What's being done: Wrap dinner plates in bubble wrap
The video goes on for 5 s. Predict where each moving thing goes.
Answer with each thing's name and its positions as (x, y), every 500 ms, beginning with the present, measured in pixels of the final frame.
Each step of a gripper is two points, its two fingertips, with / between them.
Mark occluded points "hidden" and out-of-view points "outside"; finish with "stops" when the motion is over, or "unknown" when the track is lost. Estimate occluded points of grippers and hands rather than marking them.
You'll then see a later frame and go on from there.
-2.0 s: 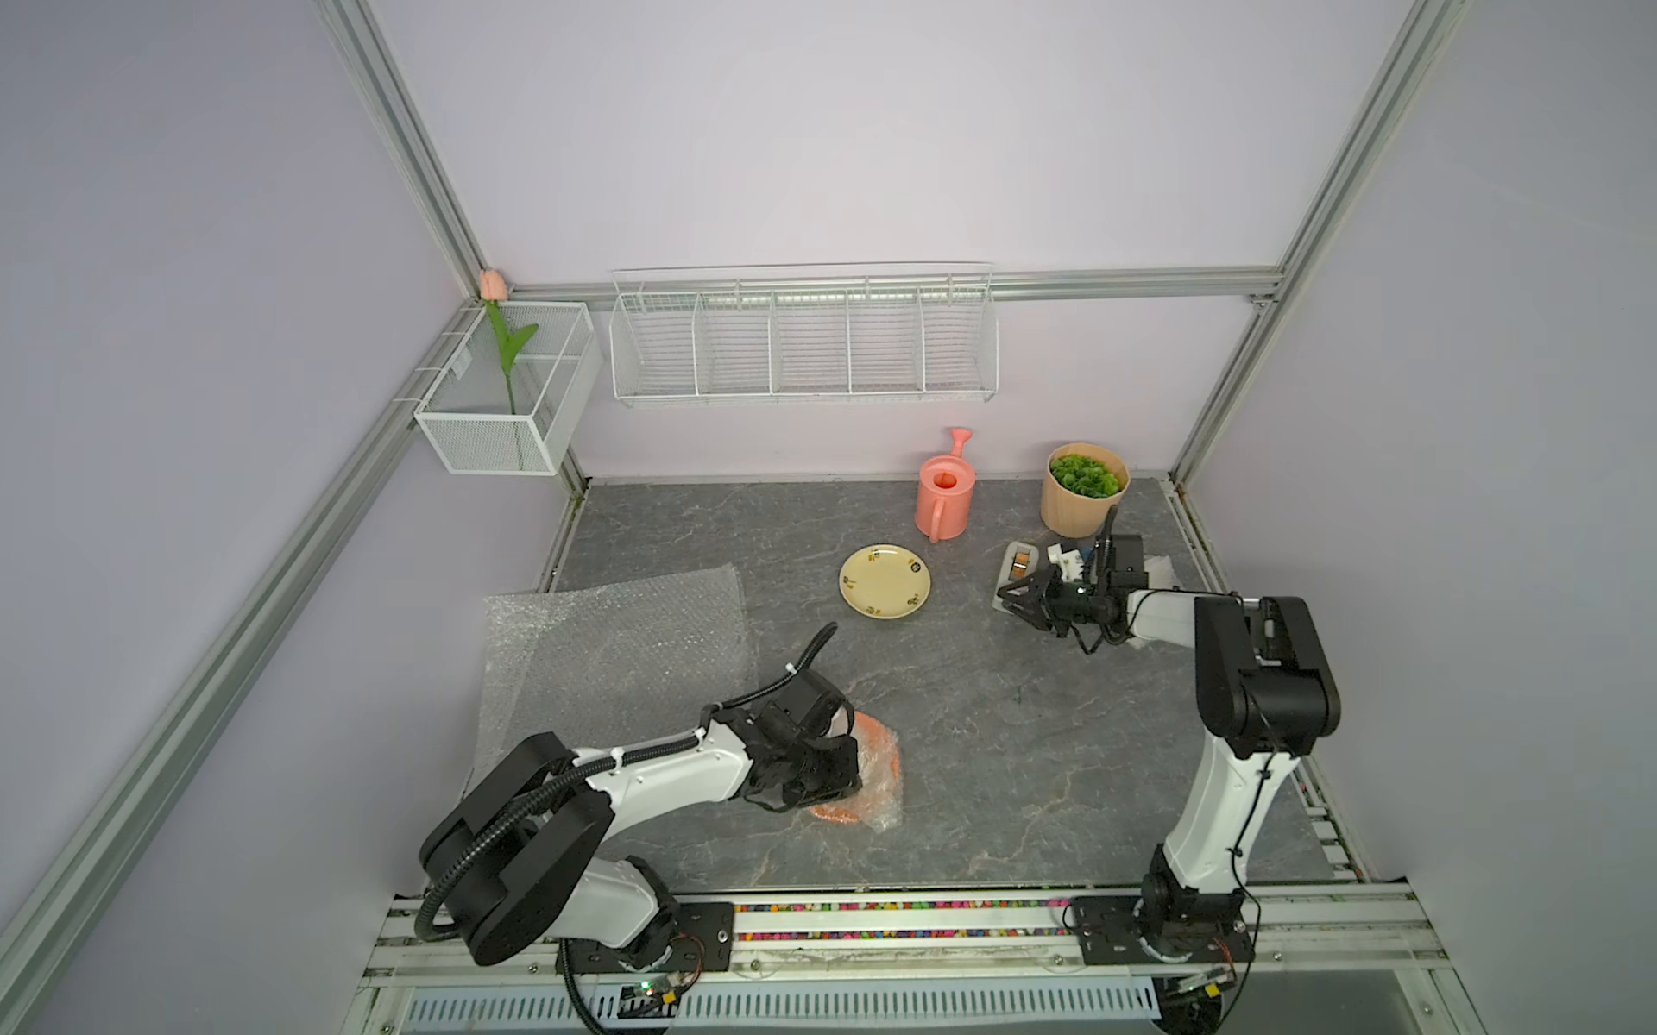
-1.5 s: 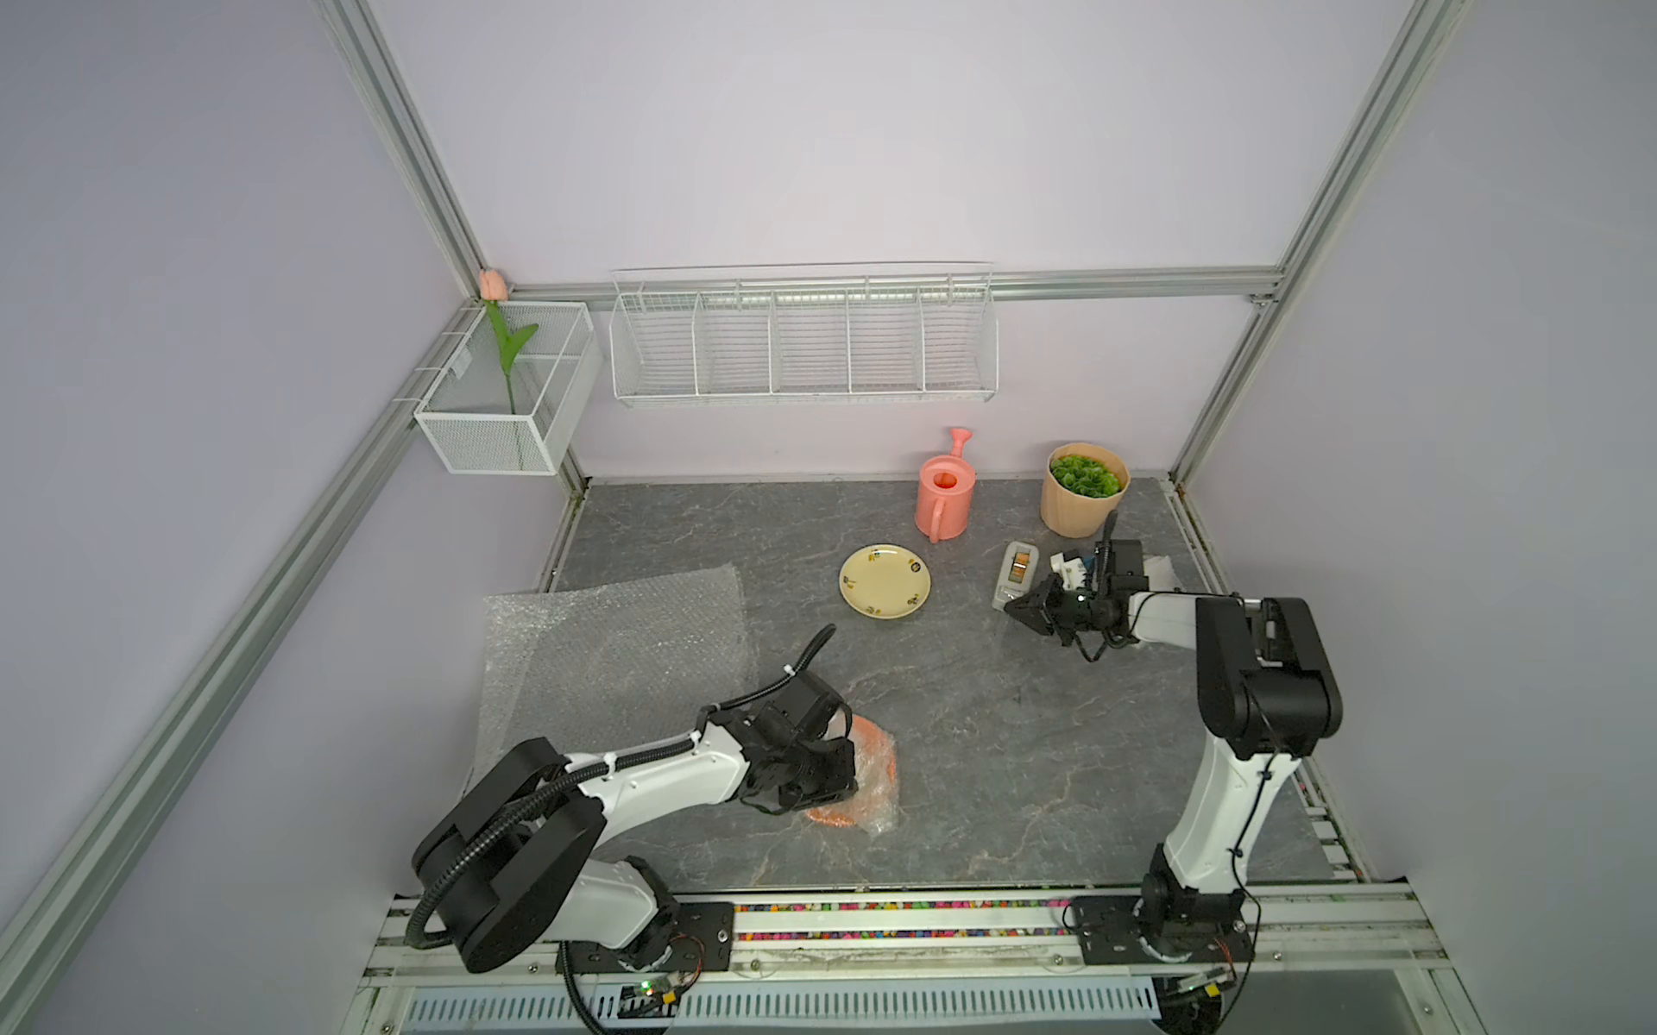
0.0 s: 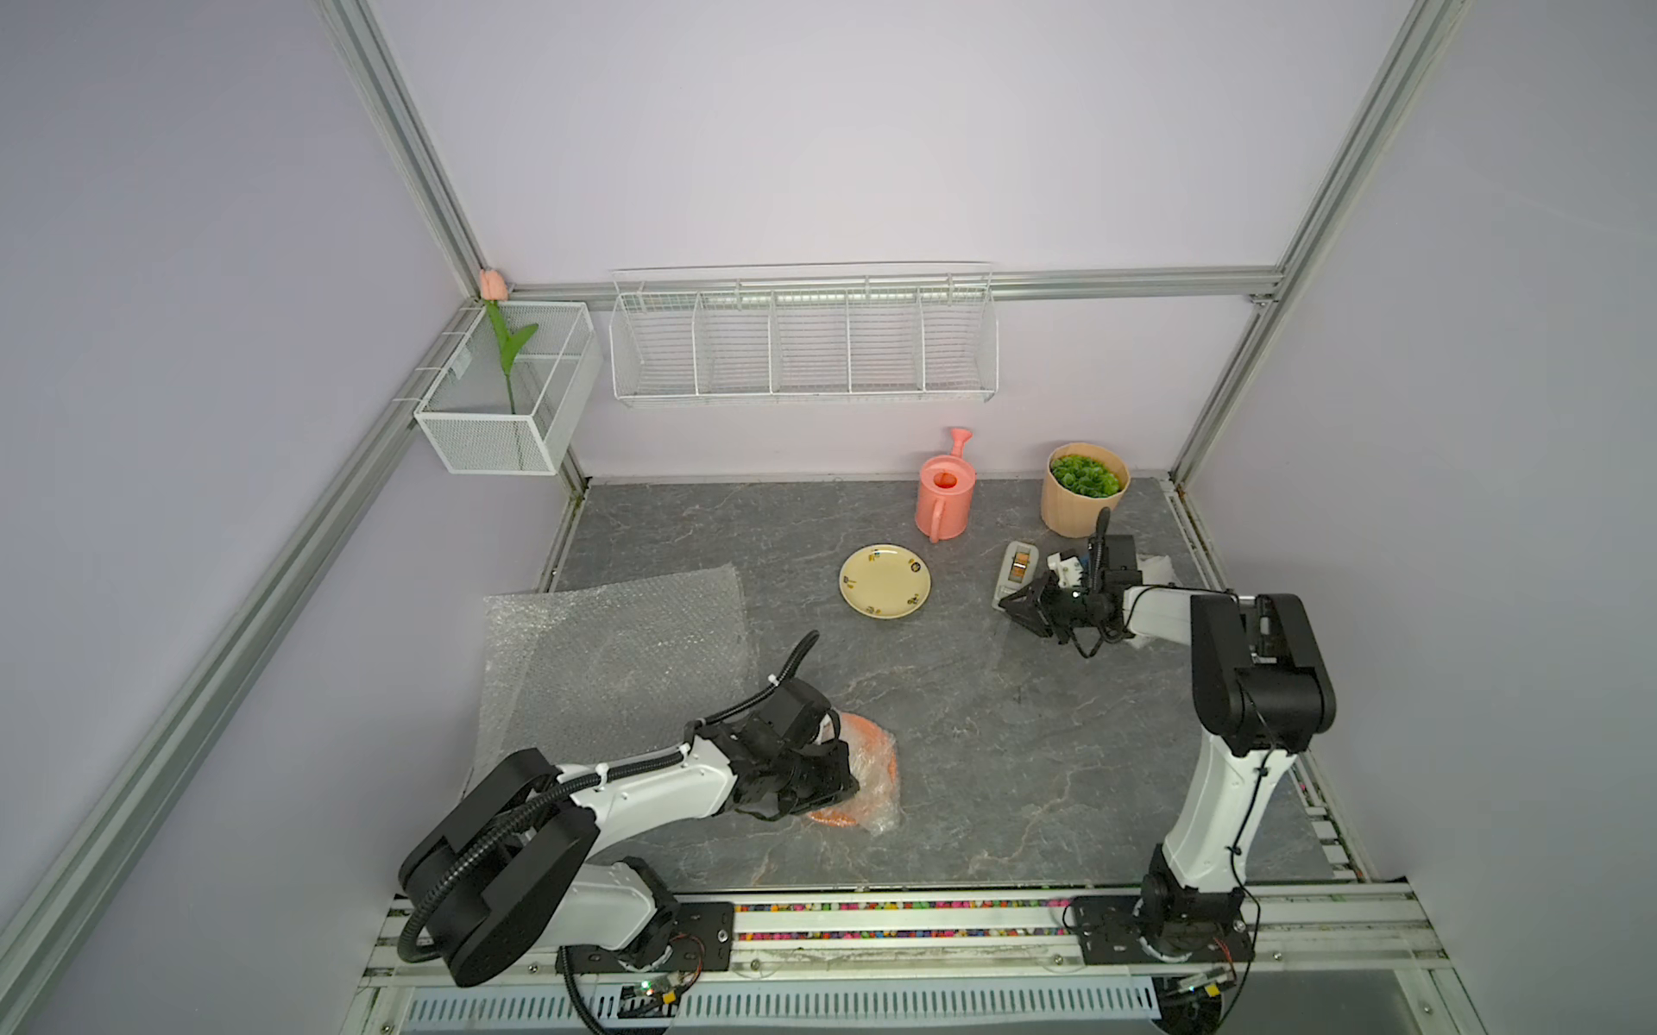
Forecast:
robot's right gripper: (1000, 603)/(1006, 613) (1003, 606)/(1004, 608) (1010, 621)/(1011, 623) (1007, 585)/(1008, 586) (962, 702)/(964, 702) (889, 840)/(891, 840) (847, 819)/(849, 819) (869, 851)/(871, 851) (901, 914)/(903, 913) (874, 812)/(877, 812) (852, 744)/(854, 745)

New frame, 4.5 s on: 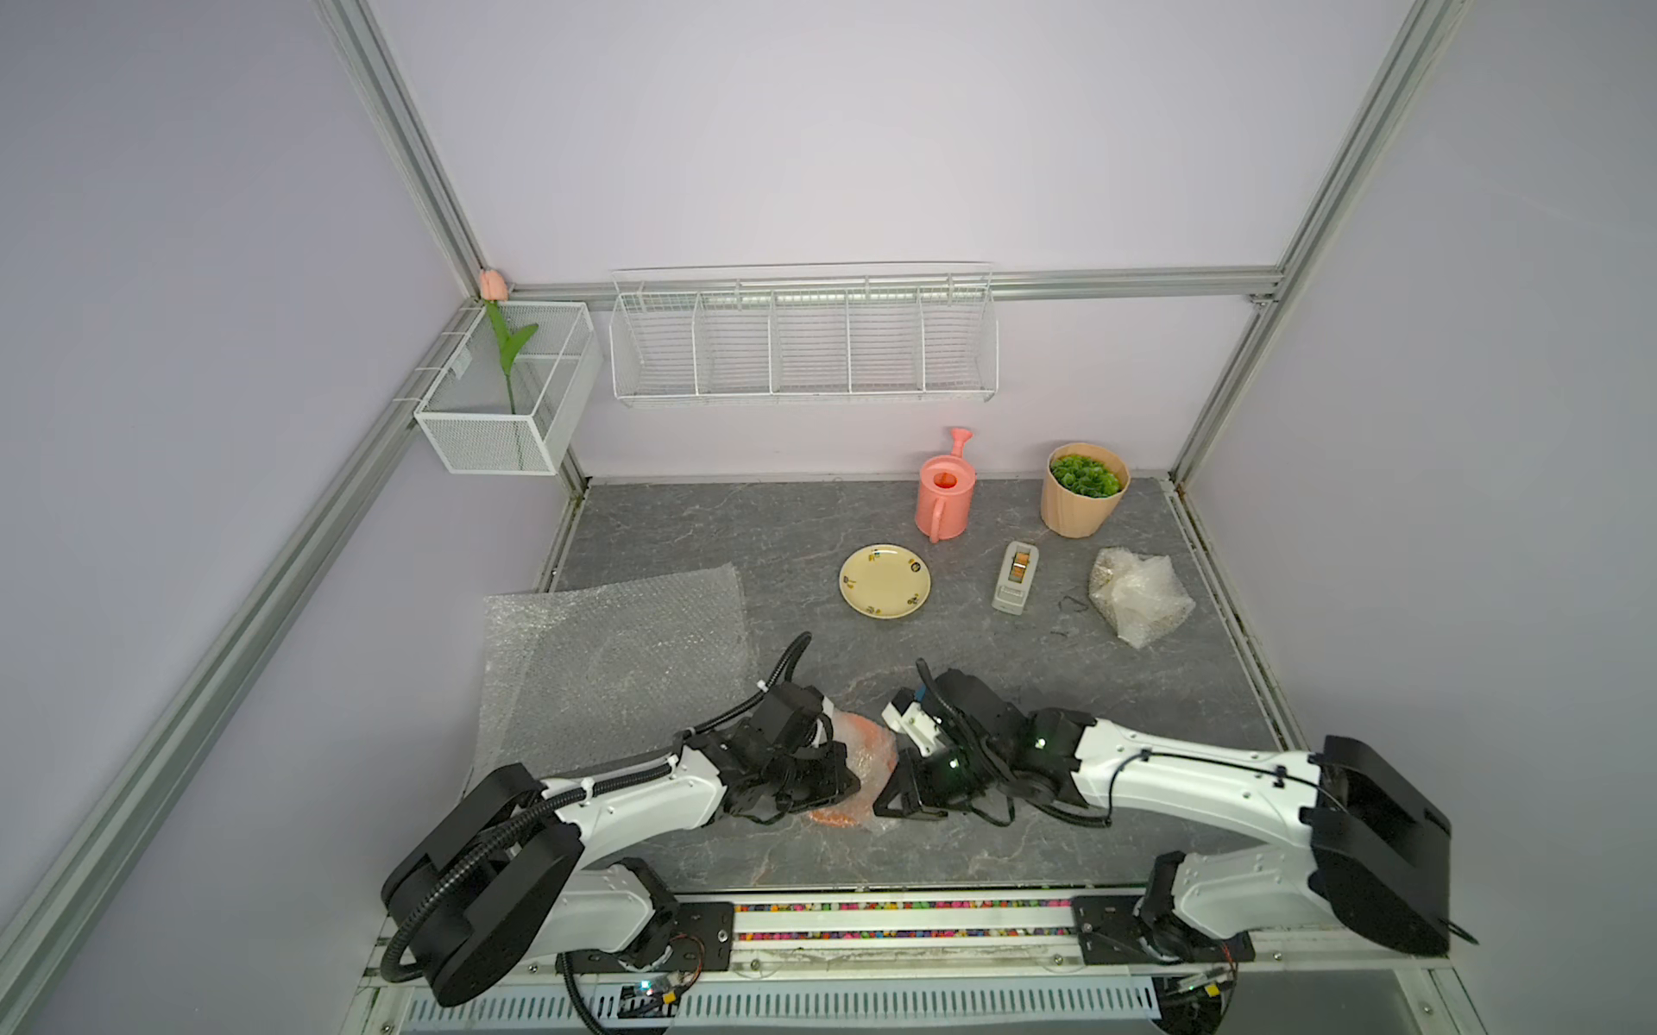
robot's left gripper: (857, 787)/(859, 786) (859, 790)/(861, 789) (858, 795)/(859, 794) (855, 800)/(856, 799) (855, 800)/(856, 800) (847, 801)/(848, 800) (814, 805)/(816, 805) (825, 802)/(827, 801) stops
robot's right gripper: (874, 812)/(877, 812) (852, 744)/(854, 745) (826, 711)/(827, 712) (827, 706)/(849, 710) (841, 697)/(851, 698) (839, 754)/(841, 754) (838, 754)/(845, 755) (842, 795)/(852, 795) (843, 804)/(848, 803) (852, 817)/(855, 817) (860, 815)/(862, 815)

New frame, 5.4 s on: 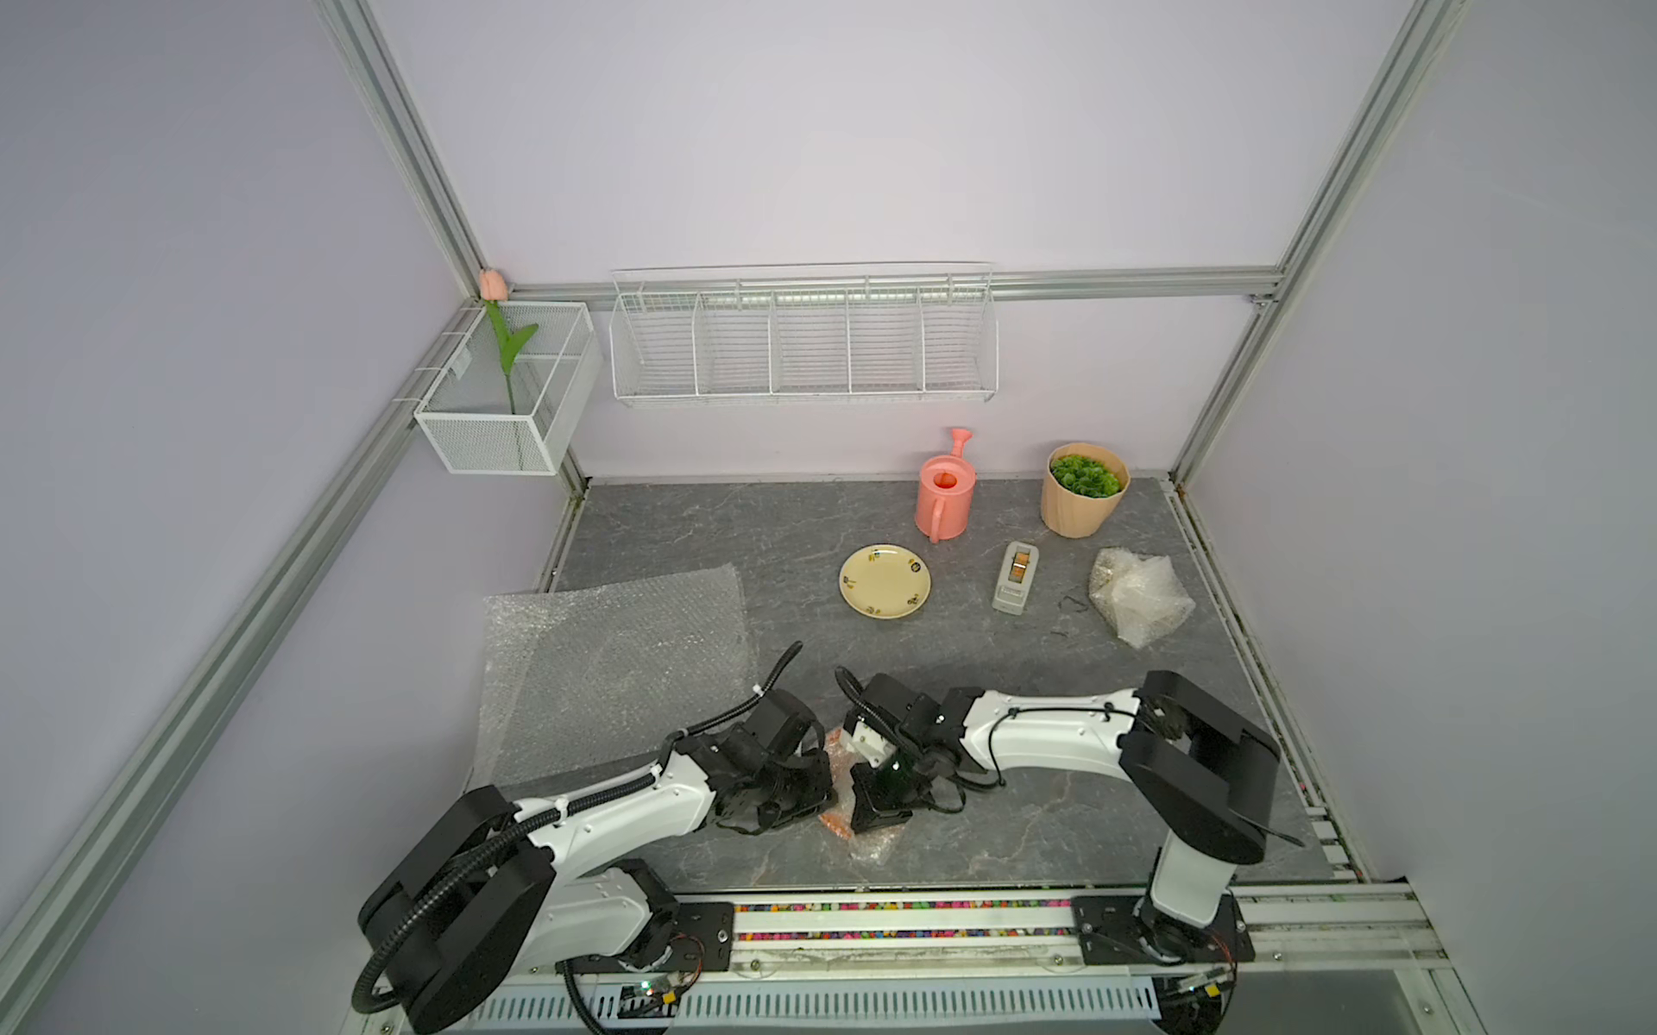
bubble-wrapped orange plate: (867, 784) (869, 782) (868, 781) (860, 743) (852, 696) (840, 646) (811, 584) (791, 570) stops
clear bubble wrap sheet: (614, 673) (614, 673) (614, 673) (614, 673) (614, 673) (615, 673) (627, 677) (675, 742) (800, 756) (855, 753) (866, 751)
robot's left gripper: (833, 799)/(834, 799) (833, 800)/(834, 799) (832, 800)/(833, 800) (832, 802)/(833, 802) (800, 763)/(826, 752) (721, 685)/(763, 674) (738, 714)/(742, 713) (806, 759)/(808, 759) (948, 777)/(950, 778) (965, 791)/(1000, 810) (801, 720)/(844, 719)
robot's right gripper: (854, 830)/(856, 830) (865, 794)/(867, 794) (872, 752)/(878, 752) (900, 762)/(925, 773) (898, 764)/(902, 767) (878, 639)/(882, 641) (841, 578)/(846, 582) (807, 546)/(823, 562) (912, 539)/(937, 559) (929, 584)/(955, 601) (915, 583)/(921, 588)

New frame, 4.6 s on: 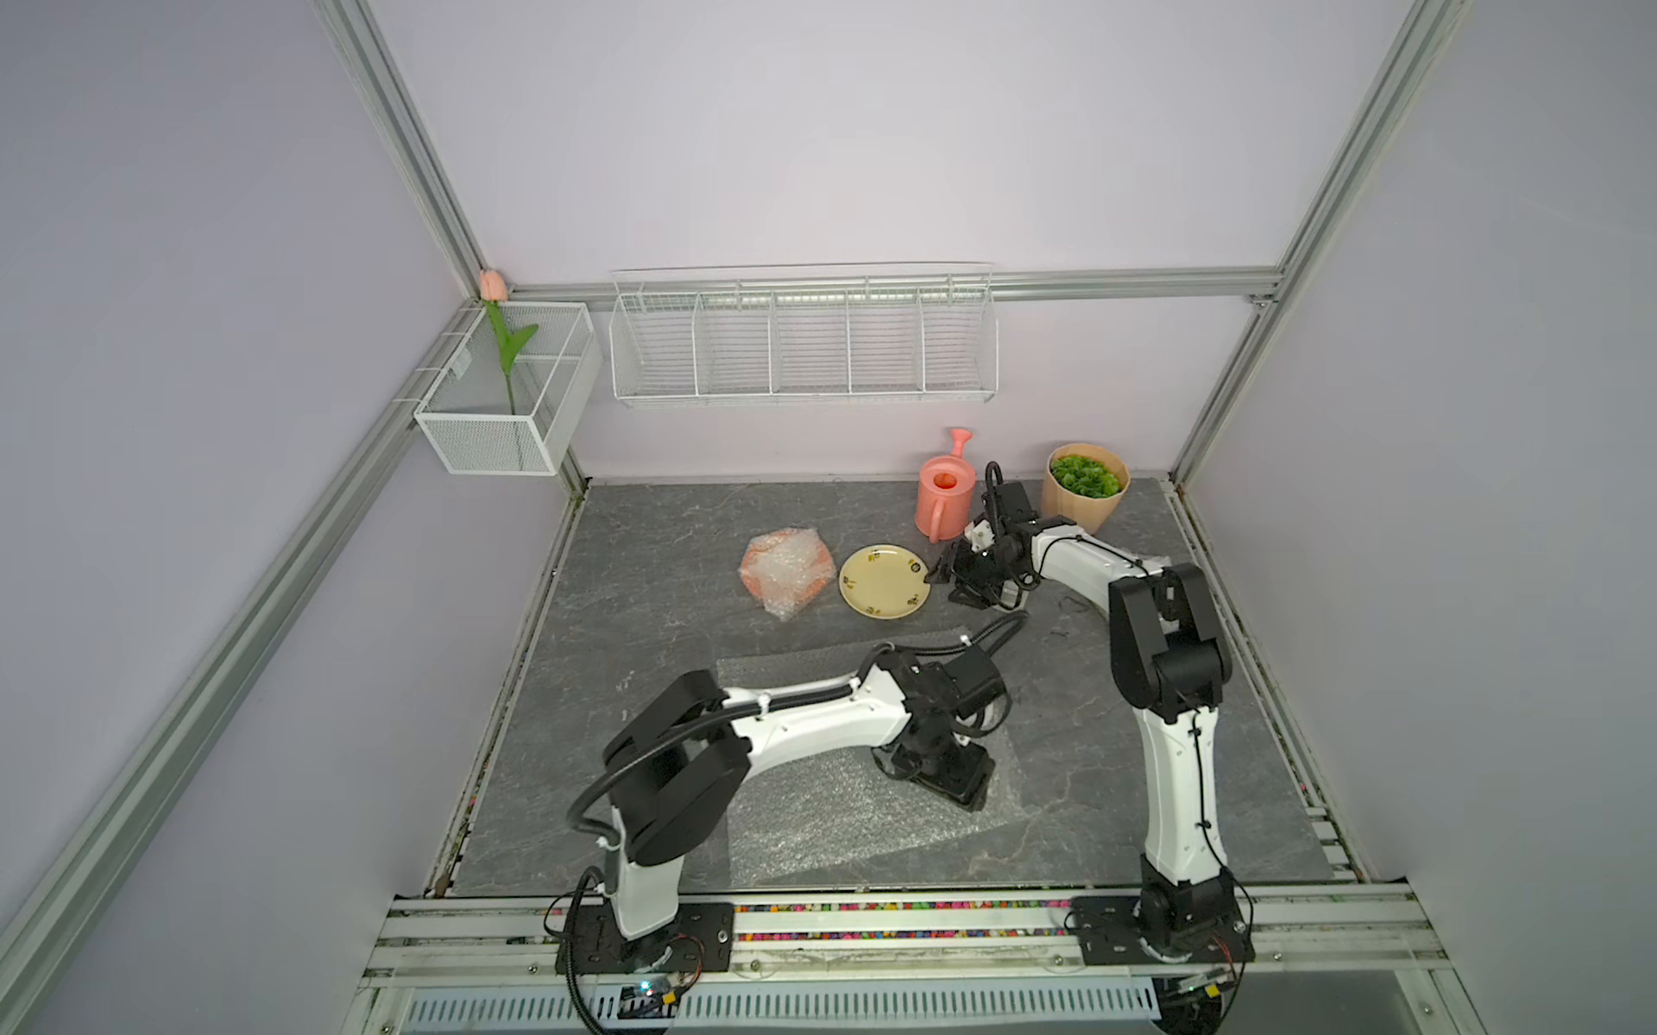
yellow patterned plate: (883, 582) (878, 577) (898, 580) (893, 670) (862, 743) (866, 740) (881, 737) (899, 732) stops
clear bubble wrap sheet: (862, 753) (867, 750) (867, 750) (870, 750) (875, 750) (875, 750) (890, 745) (910, 737) stops
robot's left gripper: (941, 785)/(983, 805) (762, 719)/(805, 713) (718, 710)/(761, 695) (789, 691)/(820, 680) (799, 679)/(829, 670) (784, 702)/(812, 694) (791, 718)/(817, 712) (805, 685)/(831, 681) (796, 781)/(820, 775) (797, 805)/(810, 800) (790, 786)/(802, 781)
robot's right gripper: (925, 580)/(949, 597) (917, 585)/(920, 587) (940, 586)/(942, 587) (942, 669)/(944, 670) (908, 735)/(911, 736) (912, 727)/(917, 728) (941, 721)/(969, 731) (971, 712)/(997, 718) (943, 818)/(949, 786) (957, 852)/(956, 822) (944, 828)/(944, 824)

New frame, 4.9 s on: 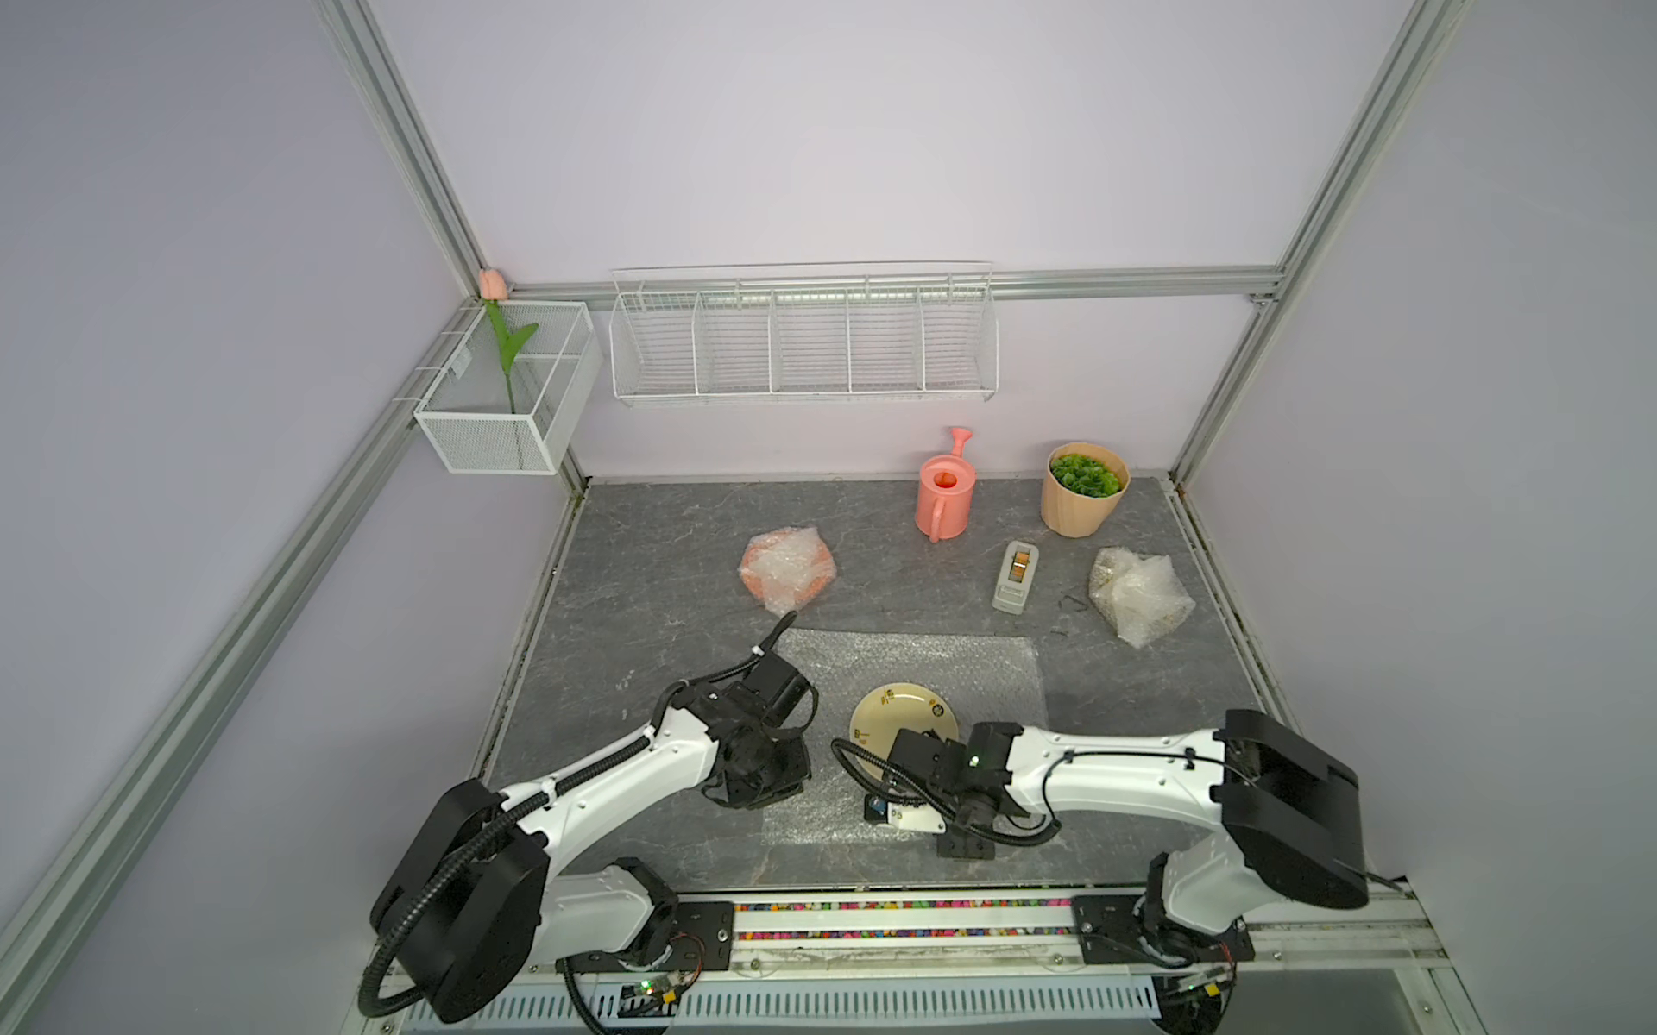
clear bubble wrap sheet: (911, 737) (907, 733) (907, 723) (912, 711) (914, 703) (916, 701) (916, 702) (916, 704) (914, 706) (893, 701) (875, 696)
robot's left gripper: (789, 794)/(802, 788) (769, 799)/(781, 795) (833, 736)/(849, 733) (908, 755)/(920, 755) (901, 756)/(909, 757) (890, 748)/(897, 748) (895, 749)/(903, 748) (899, 749)/(906, 748) stops
robot's right gripper: (952, 832)/(952, 828) (937, 810)/(937, 806) (931, 776)/(933, 775) (941, 755)/(944, 755) (944, 744)/(950, 747) (962, 723)/(987, 731) (989, 762)/(1030, 777) (1035, 775)/(1082, 795) (1049, 786)/(1055, 789) (964, 718)/(966, 719) (899, 738)/(901, 738)

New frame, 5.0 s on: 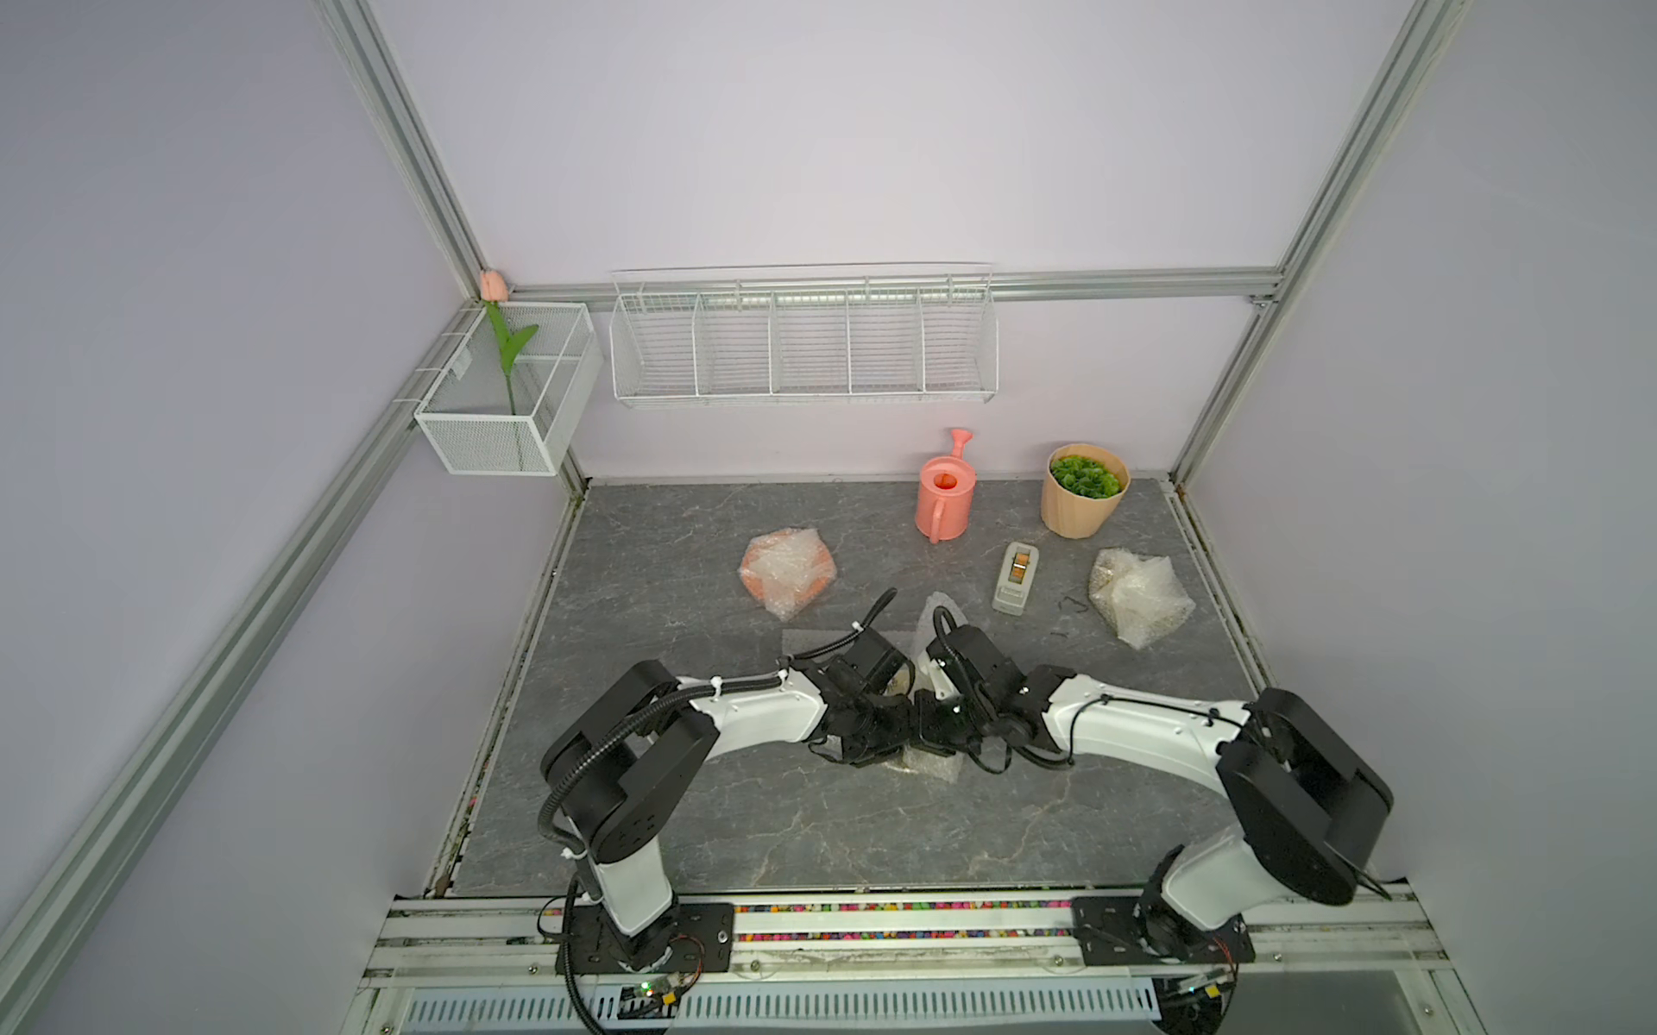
robot's left gripper: (912, 750)/(914, 750) (864, 721)/(866, 721) (862, 732)/(864, 732) (882, 722)/(884, 722) (871, 737)/(873, 736) (874, 719)/(875, 719) (903, 748)/(905, 747) (896, 750)/(898, 750) (897, 750)/(899, 750) (881, 732)/(882, 731) (863, 739)/(865, 738)
robot's right gripper: (899, 738)/(901, 738) (904, 729)/(906, 729) (876, 730)/(878, 731) (869, 726)/(871, 727) (882, 718)/(891, 723) (915, 746)/(917, 747) (912, 734)/(919, 738) (973, 638)/(999, 660) (971, 629)/(973, 631) (933, 646)/(934, 647) (871, 752)/(873, 752)

